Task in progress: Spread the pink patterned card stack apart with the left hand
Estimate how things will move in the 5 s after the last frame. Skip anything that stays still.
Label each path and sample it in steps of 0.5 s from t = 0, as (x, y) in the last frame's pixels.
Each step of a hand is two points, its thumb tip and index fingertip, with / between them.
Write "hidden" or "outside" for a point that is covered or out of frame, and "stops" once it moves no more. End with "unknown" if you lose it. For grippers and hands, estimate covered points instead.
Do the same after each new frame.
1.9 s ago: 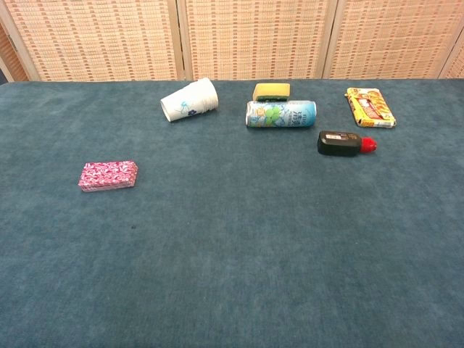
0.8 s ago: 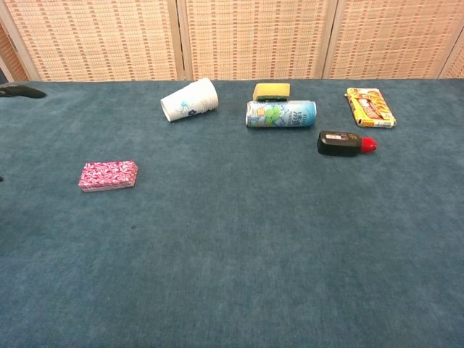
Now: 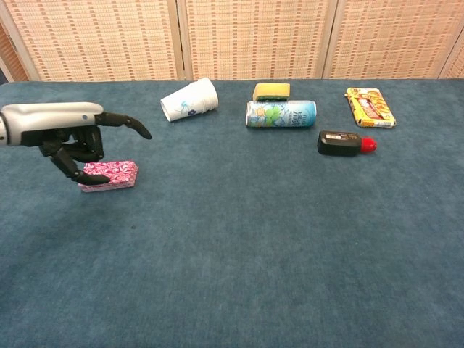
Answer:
pink patterned card packet: (109, 173) (109, 173) (109, 173) (109, 173) (109, 173) (109, 173) (109, 173) (109, 173) (108, 171) (77, 166) (33, 172)
five-fingered robot hand: (109, 180)/(151, 138) (149, 190)/(185, 149) (149, 189)/(175, 154) (129, 186)/(149, 157) (114, 190)/(134, 159) (108, 189)/(126, 159) (103, 186)/(120, 157) (101, 187)/(116, 160) (101, 185)/(114, 160) (69, 180)/(84, 154) (26, 187)/(43, 160)

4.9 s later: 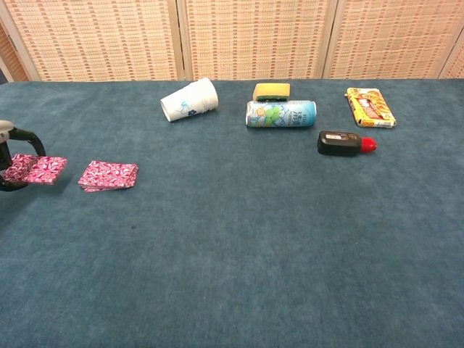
pink patterned card packet: (35, 169) (28, 185) stops
pink patterned card packet: (109, 175) (109, 175) (109, 175) (109, 175) (109, 175) (109, 175) (109, 175) (109, 175) (109, 176) (110, 175) (86, 166)
five-fingered robot hand: (28, 184)/(44, 157) (22, 199)/(38, 175) (22, 188)/(49, 142) (67, 187)/(94, 143) (91, 189)/(116, 148) (97, 191)/(117, 156) (98, 192)/(115, 162) (100, 191)/(116, 163) (104, 191)/(118, 164) (109, 190)/(123, 165) (84, 183)/(99, 154)

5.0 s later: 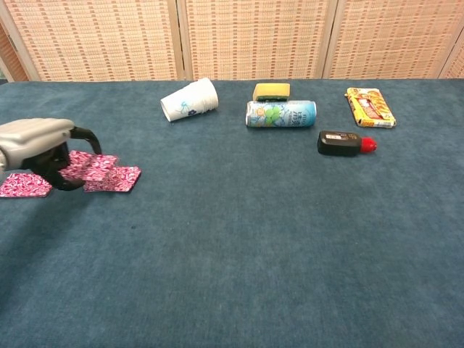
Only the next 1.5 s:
pink patterned card packet: (86, 166) (30, 196) (10, 213) (12, 216)
five-fingered robot hand: (84, 183)/(99, 154) (25, 214)/(43, 182) (0, 232)/(22, 194) (0, 207)/(21, 157)

